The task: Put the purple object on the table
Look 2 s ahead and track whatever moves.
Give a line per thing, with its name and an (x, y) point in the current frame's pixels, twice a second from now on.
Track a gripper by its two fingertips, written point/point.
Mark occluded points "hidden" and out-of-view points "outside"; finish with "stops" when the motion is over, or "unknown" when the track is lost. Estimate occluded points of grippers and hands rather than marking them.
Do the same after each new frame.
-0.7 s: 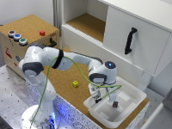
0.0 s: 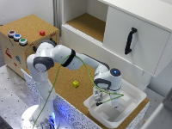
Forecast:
purple cube: (115, 104) hidden (115, 105) (116, 99) (117, 94)
gripper: (114, 104)/(113, 95) (116, 107)/(115, 99) (117, 107)/(117, 98) (117, 105)/(117, 100) (117, 91)/(116, 87)

